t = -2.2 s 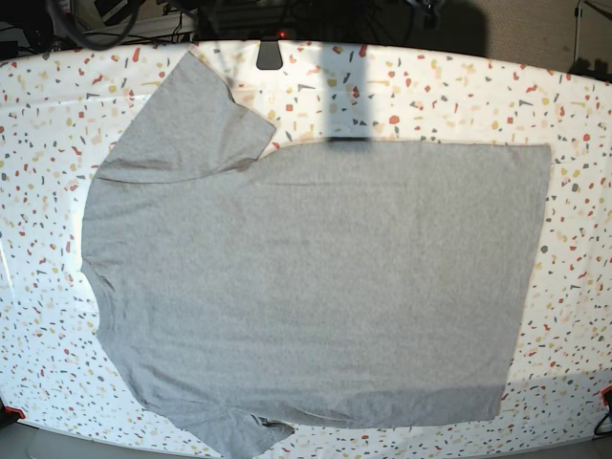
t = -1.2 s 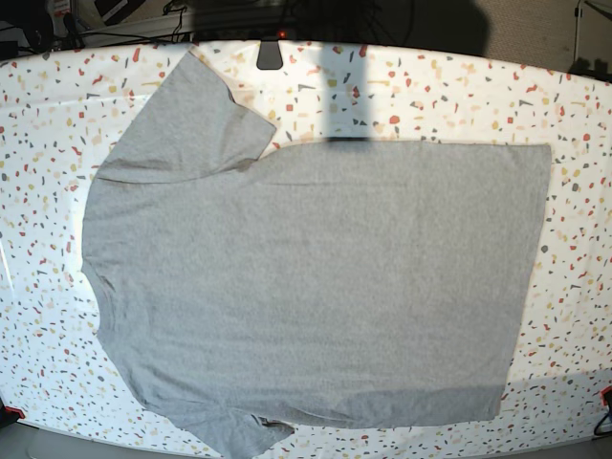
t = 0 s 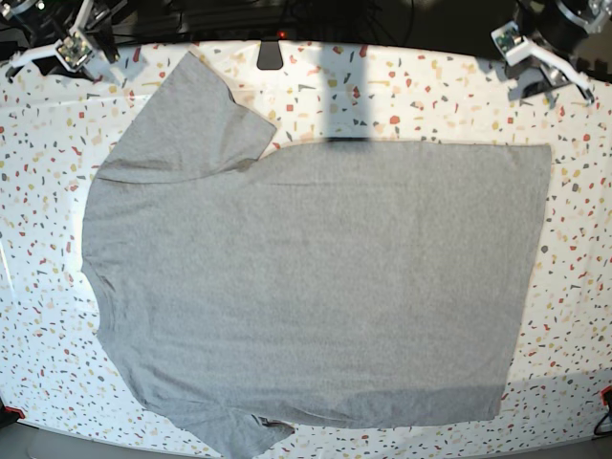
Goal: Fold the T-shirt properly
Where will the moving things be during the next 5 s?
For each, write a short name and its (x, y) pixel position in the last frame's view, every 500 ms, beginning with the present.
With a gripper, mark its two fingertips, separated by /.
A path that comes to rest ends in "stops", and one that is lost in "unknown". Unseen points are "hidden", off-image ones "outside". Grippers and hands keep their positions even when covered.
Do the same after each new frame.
grey T-shirt: (297, 271) (297, 271) (297, 271) (296, 272) (296, 272) (296, 272) (296, 272) (297, 266) (297, 258) (300, 230) (300, 229)
robot's left gripper: (525, 98)/(513, 79) (535, 154)/(527, 134) (535, 169)/(528, 149) (535, 152)/(534, 150) (530, 153)/(529, 151) (530, 153)/(529, 151) (528, 154)/(527, 152) (527, 154)/(526, 152) (527, 141)/(525, 139) (545, 111)/(543, 109) (553, 122)/(551, 121)
robot's right gripper: (129, 56)/(110, 77) (114, 79)/(95, 98) (106, 82)/(86, 101) (103, 88)/(80, 112) (146, 93)/(132, 128) (135, 95)/(126, 128) (169, 100)/(164, 131) (159, 116)/(159, 117) (139, 115)/(139, 116) (137, 59)/(136, 61) (134, 90)/(133, 91)

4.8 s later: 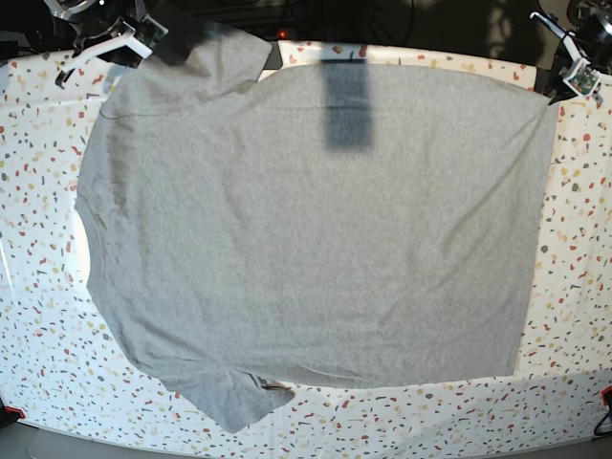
grey T-shirt: (302, 219) (297, 245) (296, 262) (298, 274) (298, 280) stops
robot's left gripper: (549, 98)/(547, 97) (564, 161)/(562, 159) (550, 202)/(548, 201) (559, 220)/(558, 219) (538, 225)/(537, 224) (561, 232)/(545, 220) (561, 224)/(546, 207) (536, 179)/(523, 163) (539, 172)/(526, 158) (536, 170)/(534, 168) (530, 169)/(529, 168)
robot's right gripper: (143, 60)/(142, 62) (132, 144)/(131, 145) (146, 197)/(145, 197) (147, 227)/(146, 228) (141, 249)/(140, 250) (148, 255)/(130, 268) (158, 245)/(141, 262) (162, 203)/(145, 220) (169, 198)/(152, 217) (157, 191)/(140, 210) (145, 159)/(131, 179)

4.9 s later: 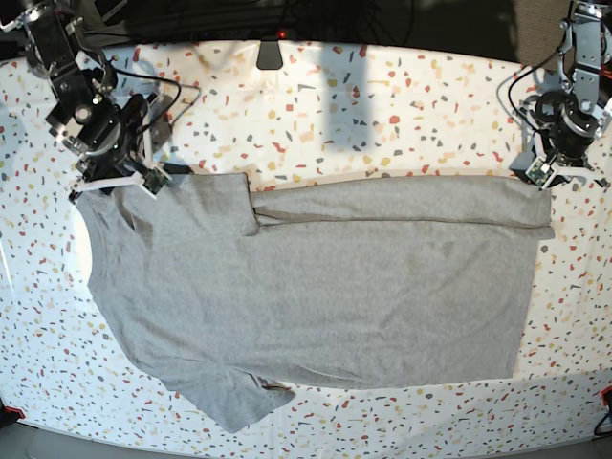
grey T-shirt: (298, 281) (298, 281) (298, 281) (305, 270) (311, 239) (307, 210) (306, 200) stops
robot's left gripper: (530, 169)/(529, 168) (530, 169)/(529, 168) (530, 169)/(529, 168) (553, 164)/(551, 163) (572, 128)/(570, 127) (569, 105)/(567, 104) (578, 113)/(559, 96) (580, 135)/(557, 121) (591, 122)/(569, 109) (609, 106)/(590, 90) (603, 172)/(578, 160)
robot's right gripper: (149, 163)/(135, 184) (137, 156)/(124, 176) (132, 167)/(122, 184) (120, 167)/(119, 169) (108, 122)/(107, 123) (102, 72)/(101, 74) (117, 70)/(101, 91) (142, 92)/(125, 114) (146, 68)/(133, 93) (153, 70)/(139, 95) (160, 64)/(148, 89)

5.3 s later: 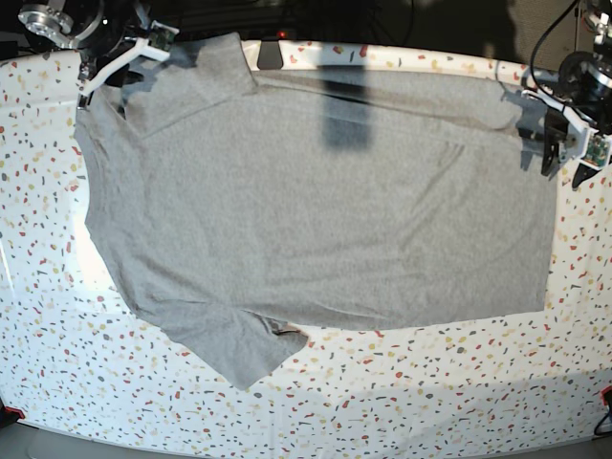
robot's left gripper: (574, 180)/(548, 169) (573, 182)/(548, 172) (573, 182)/(548, 172) (573, 182)/(548, 172) (574, 182)/(548, 172) (574, 182)/(548, 172) (574, 182)/(548, 172) (573, 182)/(548, 172) (573, 182)/(548, 172) (575, 183)/(549, 172) (589, 236)/(564, 226)
robot's right gripper: (155, 46)/(148, 72) (142, 27)/(139, 51) (144, 46)/(140, 70) (140, 39)/(137, 63) (134, 54)/(133, 59) (134, 66)/(134, 67) (142, 79)/(142, 80) (177, 149)/(176, 150) (201, 192)/(200, 193) (211, 207)/(190, 224) (197, 240)/(172, 254)

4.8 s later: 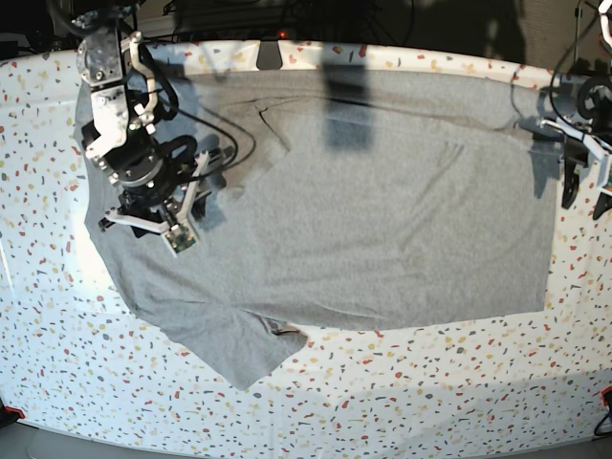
robot's left gripper: (592, 210)/(566, 200) (594, 262)/(572, 257) (567, 292)/(549, 295) (550, 293)/(532, 295) (534, 280)/(519, 282) (520, 283)/(518, 283) (518, 287)/(516, 287) stops
robot's right gripper: (206, 221)/(183, 237) (202, 258)/(179, 271) (188, 282)/(166, 292) (151, 272)/(130, 282) (143, 270)/(123, 281) (146, 274)/(125, 284) (132, 344)/(105, 348) (157, 315)/(132, 320) (153, 291)/(129, 297) (145, 297)/(122, 305) (144, 294)/(137, 296)

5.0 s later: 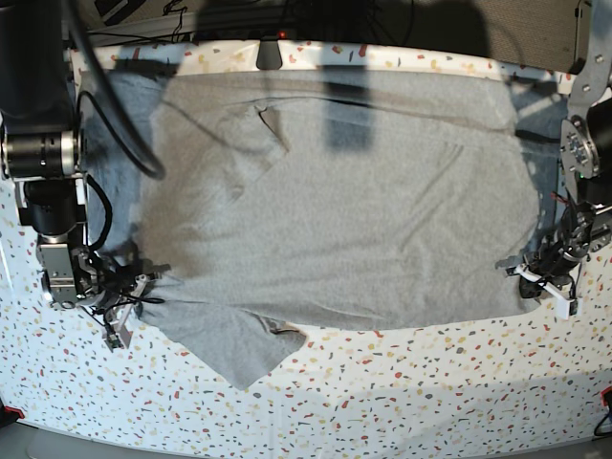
grey T-shirt: (312, 205) (308, 209) (309, 216) (311, 209) (313, 186) (311, 167) stops
robot's left gripper: (515, 284)/(513, 284) (518, 299)/(517, 299) (533, 331)/(532, 332) (533, 296)/(532, 296) (546, 280)/(544, 280) (559, 227)/(558, 226) (568, 207)/(549, 205) (585, 217)/(560, 217) stops
robot's right gripper: (144, 294)/(137, 296) (142, 317)/(140, 317) (153, 326)/(152, 327) (133, 312)/(132, 312) (80, 262)/(79, 262) (85, 202)/(84, 203) (118, 184)/(94, 191) (139, 277)/(111, 285) (177, 305)/(152, 312) (193, 269)/(168, 277) (201, 265)/(182, 272)

